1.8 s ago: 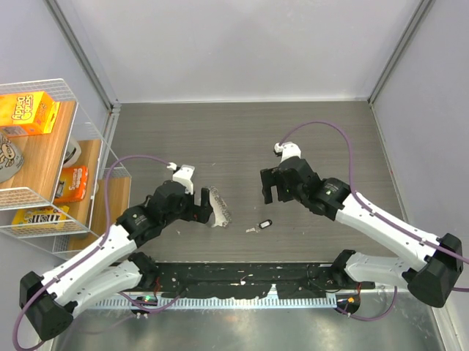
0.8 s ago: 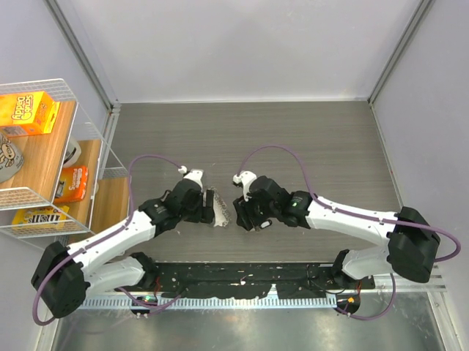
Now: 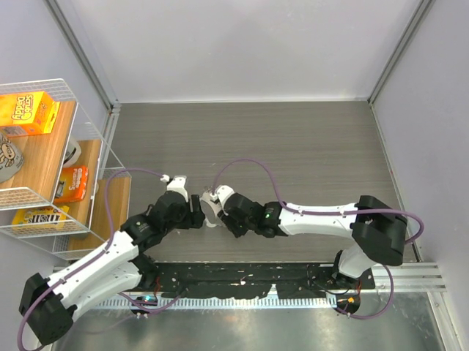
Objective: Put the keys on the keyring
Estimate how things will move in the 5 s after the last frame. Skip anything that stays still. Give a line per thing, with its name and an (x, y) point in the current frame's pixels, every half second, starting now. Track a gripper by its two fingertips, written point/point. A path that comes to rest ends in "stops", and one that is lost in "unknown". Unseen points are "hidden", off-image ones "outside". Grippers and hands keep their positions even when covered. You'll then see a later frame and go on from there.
robot's right gripper: (229, 228)/(234, 222) (211, 193)/(219, 187) (196, 187)/(204, 182) (202, 188)/(209, 184) (203, 188)/(210, 185) (204, 190)/(209, 187) (204, 190)/(208, 188) (202, 187)/(207, 185) (200, 186)/(205, 183) (201, 191)/(206, 188) (204, 194)/(207, 192)

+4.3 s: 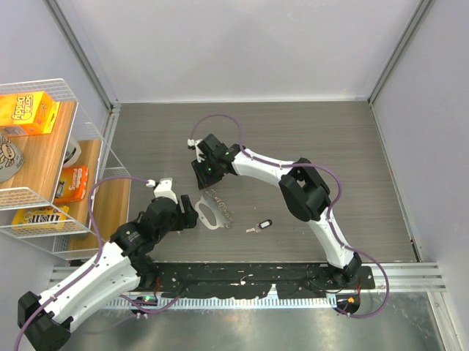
metal plate with keyrings: (214, 211) (214, 212) (215, 213) (220, 215) (221, 213) (232, 225) (233, 225) (230, 216) (229, 214) (225, 215) (221, 217)
robot's left gripper: (179, 214)/(196, 212) (180, 214)/(196, 212) (180, 214)/(196, 212) (181, 214)/(197, 212) (190, 208)/(204, 209) (201, 201)/(211, 208) (209, 195)/(213, 208) (212, 193)/(213, 209) (216, 189)/(218, 204) (221, 194)/(220, 203) (221, 198)/(220, 203)
robot's right gripper: (200, 189)/(205, 186) (202, 193)/(206, 190) (205, 194)/(206, 194) (217, 194)/(217, 194) (222, 197)/(223, 196) (230, 205)/(230, 204) (231, 207)/(231, 206) (232, 197)/(233, 196) (231, 195)/(231, 194) (226, 196)/(226, 196) (224, 197)/(224, 196)

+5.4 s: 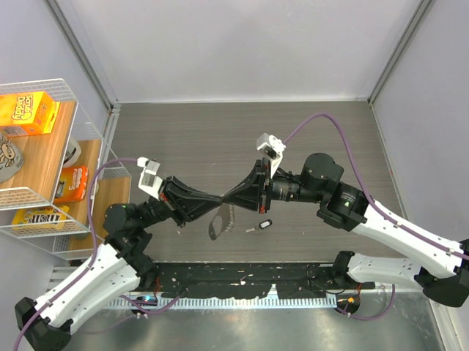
robot's left gripper: (221, 199)/(221, 199) (221, 199)/(221, 199) (222, 200)/(222, 200) (222, 200)/(222, 200) (222, 200)/(222, 200) (223, 205)/(223, 205) (223, 208)/(223, 208) (223, 209)/(223, 209) (216, 207)/(216, 207) (214, 200)/(214, 200) (212, 198)/(212, 198)
robot's right gripper: (223, 199)/(223, 198) (224, 200)/(224, 199) (224, 202)/(225, 199) (225, 203)/(226, 197) (229, 203)/(230, 193) (231, 203)/(232, 193) (231, 210)/(231, 200) (231, 212)/(230, 204) (231, 209)/(230, 203) (231, 201)/(231, 195) (226, 199)/(226, 194)

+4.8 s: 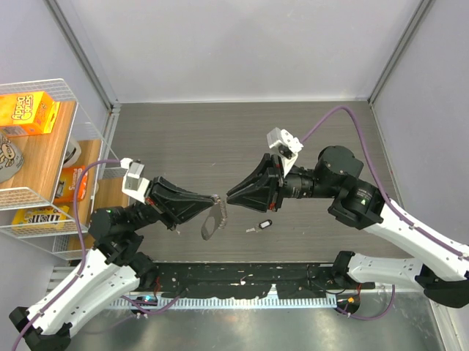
metal plate with keyrings: (214, 219) (214, 219) (214, 217) (213, 218) (212, 218) (216, 219) (242, 223) (267, 226) (278, 234) (280, 236) (287, 237)
robot's left gripper: (212, 198)/(212, 198) (211, 197)/(211, 197) (211, 196)/(211, 196) (211, 196)/(211, 196) (211, 196)/(211, 196) (211, 195)/(211, 197) (210, 190)/(210, 205) (236, 198)/(242, 203) (252, 213)/(259, 218) (255, 211)/(267, 216) (245, 218)/(261, 223)
robot's right gripper: (228, 199)/(227, 194) (223, 198)/(223, 194) (221, 200)/(221, 195) (218, 201)/(218, 197) (216, 202)/(216, 198) (216, 201)/(216, 201) (245, 210)/(245, 209) (273, 217)/(273, 216) (287, 224)/(287, 224) (291, 226)/(292, 226) (298, 228)/(298, 227)

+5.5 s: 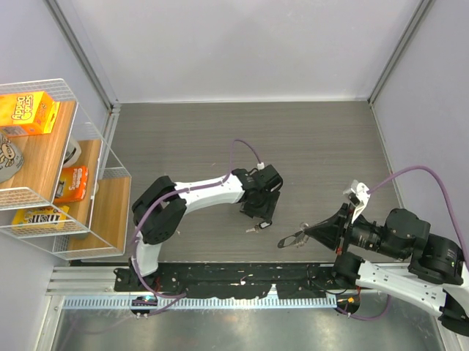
key with black tag: (260, 226) (260, 226) (260, 227) (260, 225) (259, 221) (262, 219) hidden hidden (247, 227) (248, 226) (250, 224)
robot's left gripper: (254, 216)/(269, 221) (254, 219)/(266, 223) (257, 222)/(264, 224) (261, 223)/(261, 223) (259, 215)/(259, 215) (254, 221)/(254, 221) (251, 211)/(258, 218) (245, 210)/(253, 216) (243, 219)/(250, 223) (243, 220)/(248, 222) (244, 220)/(246, 221)

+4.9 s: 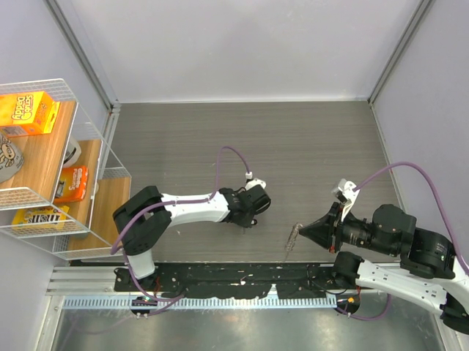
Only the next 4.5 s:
metal plate with keyrings: (292, 241) (289, 241) (286, 241) (278, 247) (266, 256) (256, 260) (249, 258) (246, 256) (243, 257) (242, 260)
key with black tag: (249, 224) (251, 224) (252, 223) (250, 227) (249, 234) (244, 241) (240, 247) (238, 248) stops
robot's left gripper: (243, 220)/(245, 221) (246, 221)/(246, 221) (253, 216)/(253, 216) (254, 226)/(254, 226) (250, 232)/(250, 232) (244, 241)/(244, 241) (240, 246)/(240, 246) (236, 248)/(236, 248) stops
robot's right gripper: (299, 230)/(299, 230) (299, 230)/(299, 230) (296, 229)/(296, 228) (284, 237)/(284, 237) (272, 247)/(272, 246) (262, 247)/(262, 247) (254, 245)/(254, 245) (250, 244)/(250, 244) (247, 245)/(247, 245) (247, 248)/(247, 247)

